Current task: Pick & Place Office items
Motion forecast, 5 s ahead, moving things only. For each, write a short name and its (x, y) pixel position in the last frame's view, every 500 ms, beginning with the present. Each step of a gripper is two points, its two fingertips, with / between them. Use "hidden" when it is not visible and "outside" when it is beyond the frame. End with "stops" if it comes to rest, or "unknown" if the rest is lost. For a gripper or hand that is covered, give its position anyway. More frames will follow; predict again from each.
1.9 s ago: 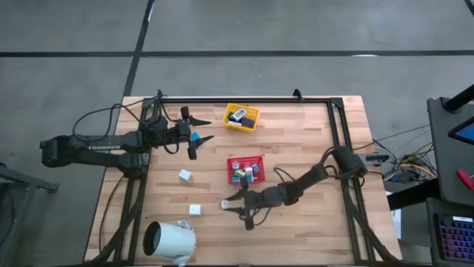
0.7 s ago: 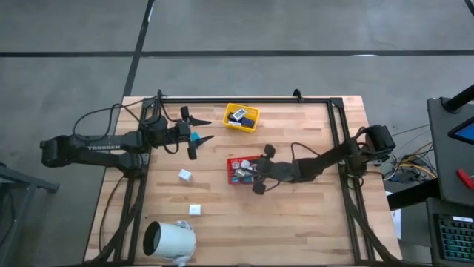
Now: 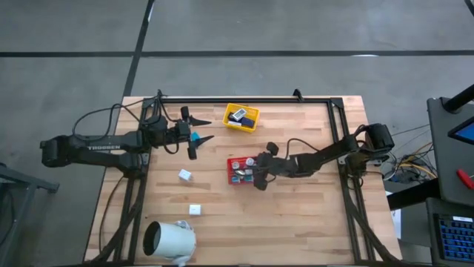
robot's left gripper: (212, 123)/(214, 136) (212, 123)/(214, 136) (212, 123)/(214, 136) (212, 123)/(214, 136) (212, 123)/(214, 136) (211, 130)/(212, 142) (203, 135)/(204, 147) (199, 140)/(197, 151) (200, 130)/(195, 140) (202, 134)/(196, 143) (199, 136)/(195, 145)
robot's right gripper: (249, 165)/(250, 160) (250, 167)/(251, 162) (250, 168)/(253, 161) (248, 167)/(251, 159) (240, 165)/(243, 156) (237, 175)/(237, 165) (245, 175)/(244, 166) (250, 171)/(249, 161) (268, 171)/(267, 161) (274, 174)/(273, 163) (275, 174)/(273, 164)

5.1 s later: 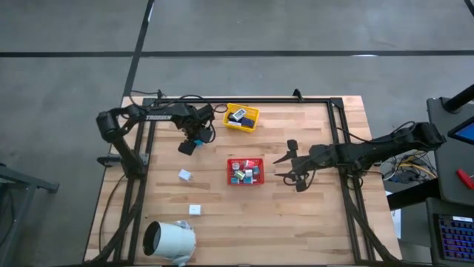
teal eraser: (196, 139) (195, 139) (195, 139) (195, 140) (195, 140) (200, 140) (214, 138) (226, 129) (235, 119) (237, 111) (238, 110)
robot's left gripper: (199, 137)/(195, 146) (198, 137)/(193, 145) (197, 137)/(192, 146) (195, 139)/(192, 144) (194, 140)/(192, 146) (202, 141)/(200, 147) (217, 138)/(216, 144) (232, 127)/(231, 134) (239, 118)/(239, 125) (239, 107)/(240, 115) (239, 107)/(240, 115)

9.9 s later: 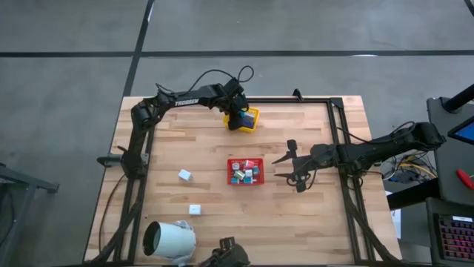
robot's left gripper: (240, 112)/(241, 118) (239, 114)/(240, 120) (240, 111)/(241, 119) (241, 107)/(243, 115) (246, 105)/(246, 115) (226, 124)/(225, 134) (207, 147)/(206, 156) (194, 160)/(192, 170) (188, 165)/(187, 174) (186, 169)/(184, 177) (185, 169)/(184, 178)

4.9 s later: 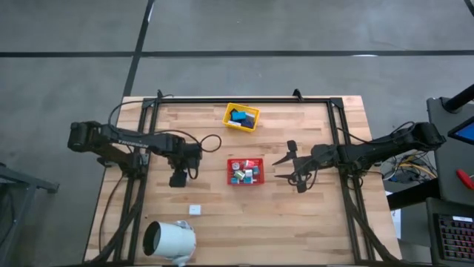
robot's left gripper: (186, 167)/(184, 176) (183, 173)/(182, 182) (189, 171)/(189, 180) (189, 173)/(189, 179) (195, 172)/(195, 179) (198, 170)/(198, 177) (201, 168)/(202, 175) (202, 168)/(202, 175) (200, 167)/(201, 179) (196, 168)/(198, 180) (196, 169)/(198, 175)

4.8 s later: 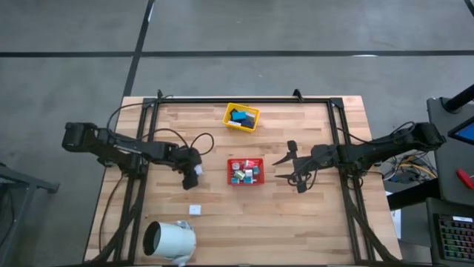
white boxy sharpener: (196, 170) (201, 168) (207, 165) (213, 159) (217, 155) (219, 151) (219, 146) (227, 142) (236, 150) (237, 157) (236, 160)
robot's left gripper: (196, 169)/(198, 177) (198, 166)/(199, 173) (207, 163)/(208, 170) (214, 157)/(215, 164) (219, 153)/(220, 160) (221, 149)/(222, 156) (220, 146)/(221, 154) (228, 138)/(228, 145) (238, 147)/(238, 154) (239, 156)/(238, 163) (238, 160)/(236, 167)

